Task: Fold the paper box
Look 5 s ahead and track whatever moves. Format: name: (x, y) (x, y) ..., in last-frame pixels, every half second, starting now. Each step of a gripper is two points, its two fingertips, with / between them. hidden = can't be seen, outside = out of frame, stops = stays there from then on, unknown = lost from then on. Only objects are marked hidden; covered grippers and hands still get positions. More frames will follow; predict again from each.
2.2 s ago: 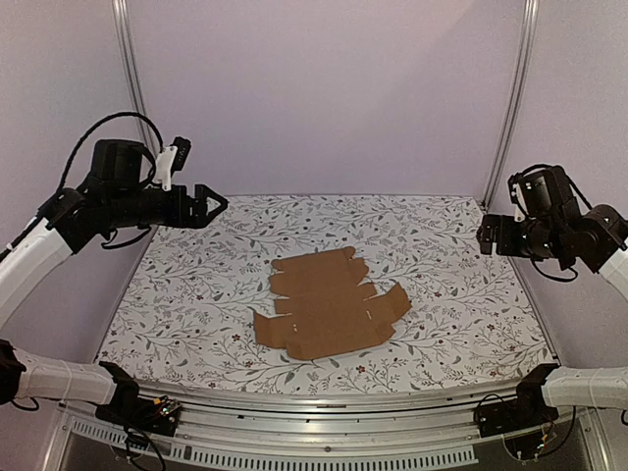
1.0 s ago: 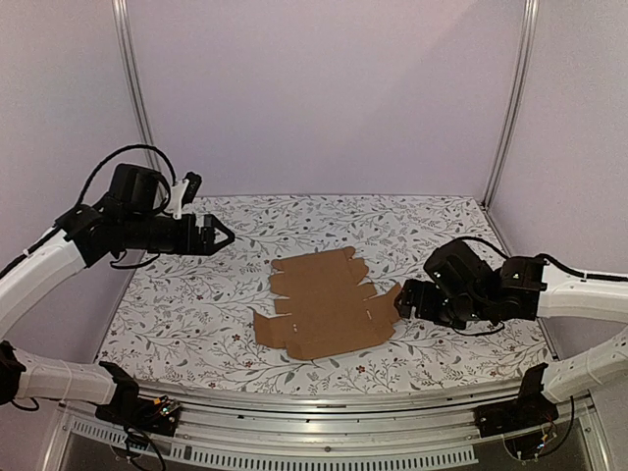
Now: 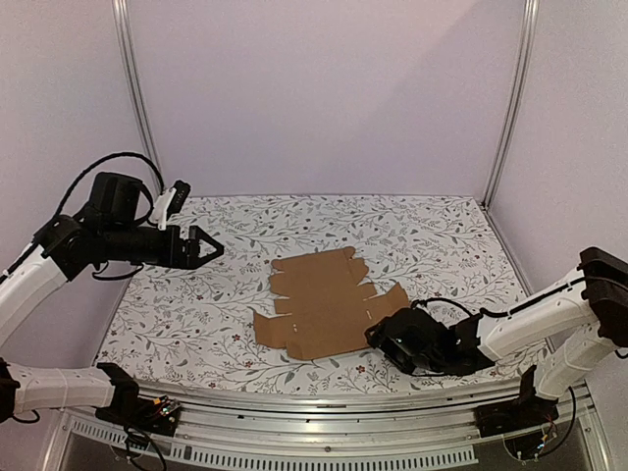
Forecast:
brown cardboard box blank: (328, 306) (325, 304) (323, 303) (323, 303) (317, 291) (324, 273) (329, 262) (325, 282) (322, 282) stops
robot's left gripper: (194, 250)/(223, 250) (194, 254)/(221, 255) (194, 254)/(221, 255) (192, 254)/(219, 253) (189, 228)/(217, 226) (185, 181)/(214, 181) (203, 166)/(230, 170) (245, 179)/(271, 189) (277, 184)/(299, 199) (298, 194)/(308, 204) (309, 201)/(311, 203)
robot's right gripper: (367, 332)/(387, 350) (354, 330)/(366, 347) (357, 333)/(361, 344) (364, 341)/(364, 341) (362, 311)/(362, 311) (366, 247)/(366, 247) (375, 227)/(375, 227) (368, 231)/(368, 231) (362, 232)/(362, 232) stops

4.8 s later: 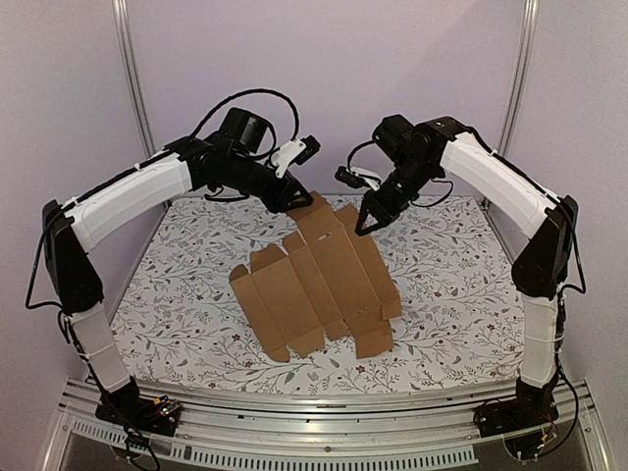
brown cardboard box blank: (318, 281) (320, 283) (323, 287) (327, 298) (329, 294) (325, 294) (324, 295) (321, 297) (317, 296) (318, 282) (322, 294)
robot's left gripper: (306, 198)/(311, 203) (311, 203)/(311, 203) (294, 211)/(295, 212) (275, 229)/(276, 229) (273, 226)/(273, 226) (267, 229)/(267, 229) (263, 229)/(264, 229) (259, 231)/(259, 232) (257, 231)/(258, 231) (248, 226)/(258, 229) (237, 224)/(254, 227)
robot's right gripper: (360, 232)/(360, 232) (361, 233)/(361, 233) (373, 239)/(386, 228) (365, 236)/(376, 224) (356, 241)/(363, 232) (363, 249)/(369, 241) (366, 250)/(370, 244) (367, 250)/(370, 246) (366, 249)/(367, 248) (367, 244)/(367, 244) (364, 252)/(364, 252)

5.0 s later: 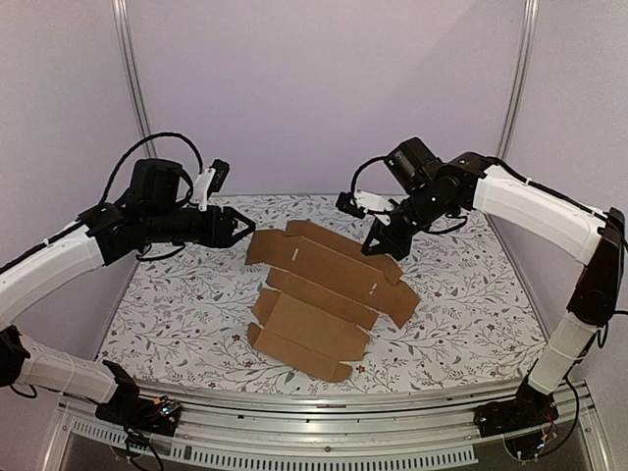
brown cardboard box blank: (322, 295) (329, 309) (326, 313) (322, 313) (318, 306) (315, 305) (315, 306) (316, 307) (313, 307) stops
robot's left gripper: (237, 224)/(254, 226) (239, 231)/(255, 230) (260, 249)/(265, 247) (270, 240)/(271, 240) (277, 247)/(277, 247) (286, 255)/(286, 255) (289, 253)/(290, 253) (261, 272)/(263, 272) (255, 279)/(257, 278) stops
robot's right gripper: (364, 252)/(364, 252) (354, 263)/(354, 263) (344, 262)/(344, 262) (344, 267)/(344, 267) (341, 259)/(341, 259) (340, 264)/(340, 264) (341, 265)/(341, 265) (343, 264)/(343, 264) (344, 267)/(344, 267) (341, 270)/(341, 270) (341, 271)/(341, 271)

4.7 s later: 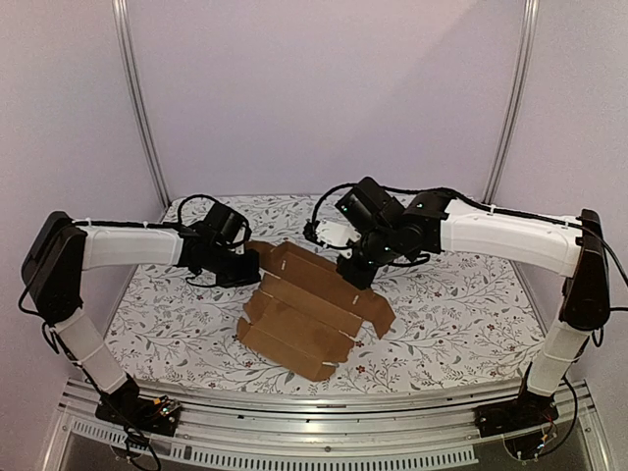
brown cardboard box blank: (309, 306) (310, 305) (309, 303) (309, 301) (317, 306) (321, 311) (324, 316) (324, 318) (323, 321) (327, 327) (329, 336)
robot's left gripper: (258, 279)/(259, 278) (265, 278)/(265, 278) (273, 277)/(274, 277) (279, 275)/(280, 275) (288, 282)/(289, 282) (292, 286)/(293, 286) (297, 291)/(298, 291) (299, 293)/(299, 293) (268, 276)/(269, 276) (234, 273)/(235, 273) (258, 279)/(258, 279)
robot's right gripper: (340, 270)/(340, 270) (341, 271)/(341, 271) (342, 269)/(342, 269) (342, 270)/(342, 270) (344, 271)/(344, 271) (347, 272)/(347, 272) (349, 277)/(349, 277) (350, 279)/(350, 279) (350, 277)/(350, 277) (351, 278)/(351, 278) (349, 284)/(349, 284)

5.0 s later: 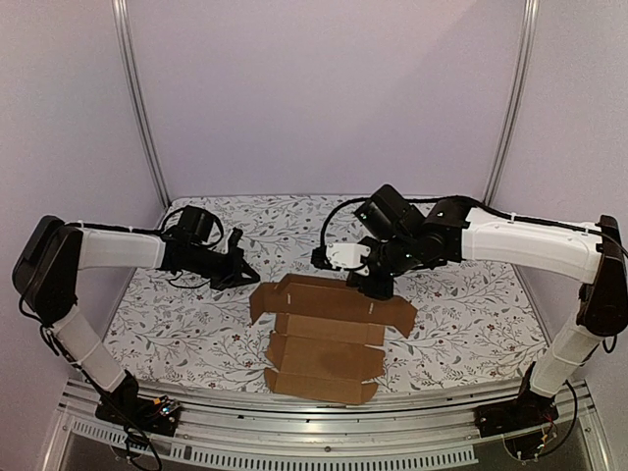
brown cardboard box blank: (329, 336) (329, 330) (332, 334) (336, 339) (338, 344) (336, 350) (333, 353) (330, 352) (328, 351) stops
robot's left gripper: (259, 279)/(259, 278) (274, 288)/(274, 288) (279, 294)/(280, 294) (284, 298)/(285, 298) (287, 307)/(287, 306) (286, 312)/(286, 312) (280, 320)/(281, 319) (278, 324)/(278, 324) (276, 323)/(276, 323) (267, 328)/(268, 328) (266, 324)/(268, 324)
robot's right gripper: (349, 284)/(349, 284) (351, 278)/(351, 278) (354, 274)/(354, 274) (356, 283)/(356, 283) (356, 293)/(356, 293) (355, 299)/(355, 299) (348, 303)/(348, 303) (341, 305)/(341, 305) (339, 308)/(339, 308) (336, 310)/(336, 310) (334, 316)/(334, 316)

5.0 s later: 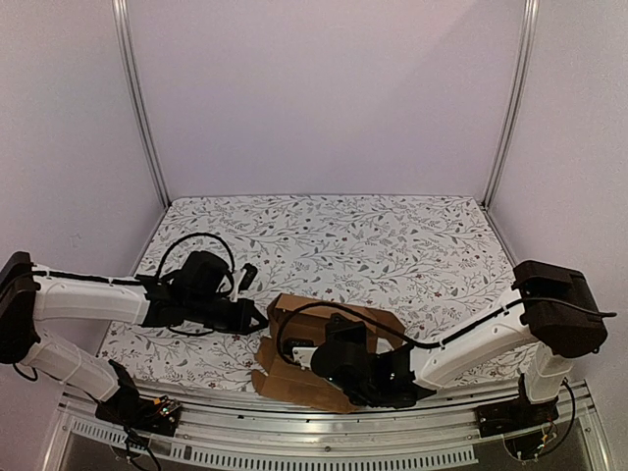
brown cardboard box blank: (324, 351) (325, 351) (325, 351) (325, 351) (325, 352) (326, 354) (330, 345) (333, 342) (335, 344) (338, 343) (340, 342)
robot's left gripper: (266, 324)/(268, 324) (273, 326)/(279, 327) (274, 323)/(283, 326) (275, 319)/(288, 323) (284, 317)/(289, 319) (290, 315)/(291, 316) (298, 296)/(300, 297) (306, 293)/(308, 294) (310, 301)/(311, 302) (313, 302)/(314, 303) (307, 312)/(312, 316)
robot's right gripper: (334, 316)/(334, 316) (333, 317)/(333, 317) (333, 319)/(333, 319) (334, 321)/(334, 321) (334, 320)/(334, 320) (326, 330)/(328, 312) (319, 314)/(338, 274) (347, 283)/(368, 263) (338, 277)/(338, 277) (325, 288)/(325, 288) (324, 289)/(324, 289)

